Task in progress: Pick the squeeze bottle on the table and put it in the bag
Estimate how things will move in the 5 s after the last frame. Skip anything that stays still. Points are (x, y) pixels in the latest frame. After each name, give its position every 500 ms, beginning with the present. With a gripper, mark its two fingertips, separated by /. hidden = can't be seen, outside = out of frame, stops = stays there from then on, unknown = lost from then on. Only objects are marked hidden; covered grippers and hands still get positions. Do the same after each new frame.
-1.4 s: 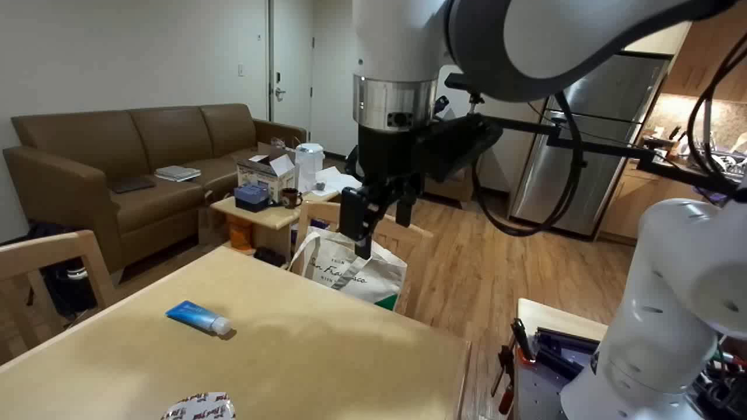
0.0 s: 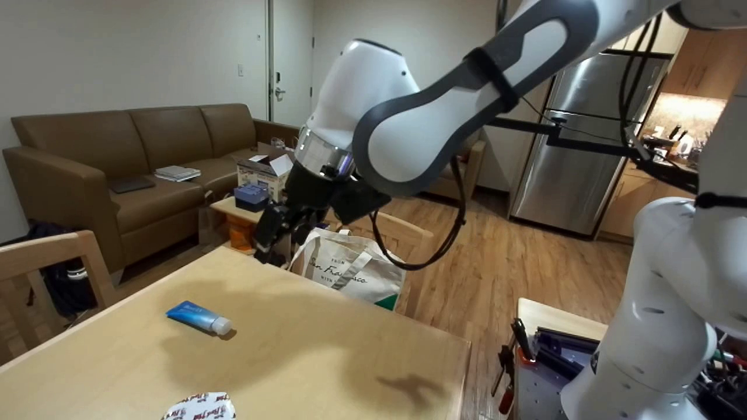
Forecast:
gripper: (297, 243)/(263, 259) (286, 263)/(254, 282) (267, 264)/(238, 283) (278, 256)/(253, 281) (249, 229)/(225, 253) (246, 235)/(221, 258) (233, 259)/(210, 280) (225, 281)/(203, 304) (225, 287)/(202, 312) (214, 299)/(188, 326) (234, 301)/(205, 330)

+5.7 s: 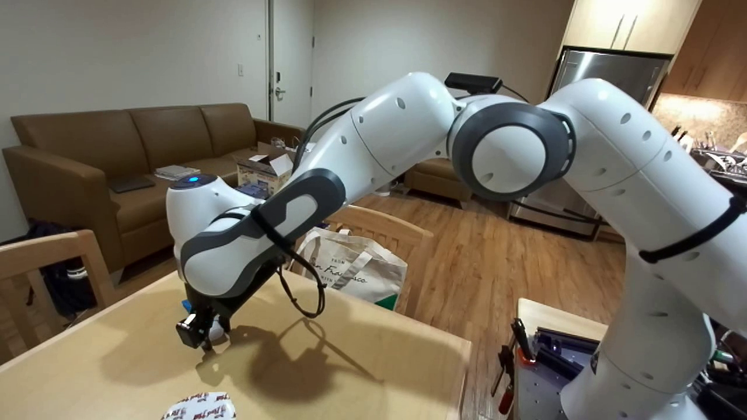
blue squeeze tube with white cap: (203, 320) (199, 320) (201, 319) (203, 318) (205, 317) (205, 317) (205, 317) (205, 317) (205, 318) (208, 310) (210, 302)
gripper: (226, 330)/(209, 347) (222, 332)/(211, 343) (225, 329)/(210, 343) (231, 325)/(202, 355) (224, 310)/(196, 344) (222, 273)/(208, 303) (219, 282)/(207, 312) (220, 298)/(213, 328) (228, 306)/(225, 335) (232, 306)/(230, 325) (235, 302)/(233, 314)

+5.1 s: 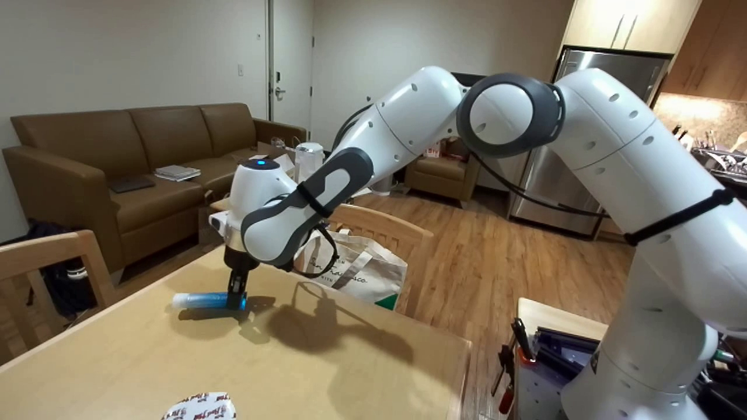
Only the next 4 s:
blue squeeze tube with white cap: (210, 301) (243, 247) (281, 217) (302, 209) (341, 203) (364, 209) (366, 226) (375, 242) (382, 253)
gripper: (236, 298)/(233, 309) (269, 247)/(262, 255) (299, 227)/(290, 233) (308, 221)/(298, 227) (367, 198)/(358, 201) (374, 216)/(366, 219) (381, 231)/(374, 235) (392, 244)/(385, 248) (402, 248)/(394, 253)

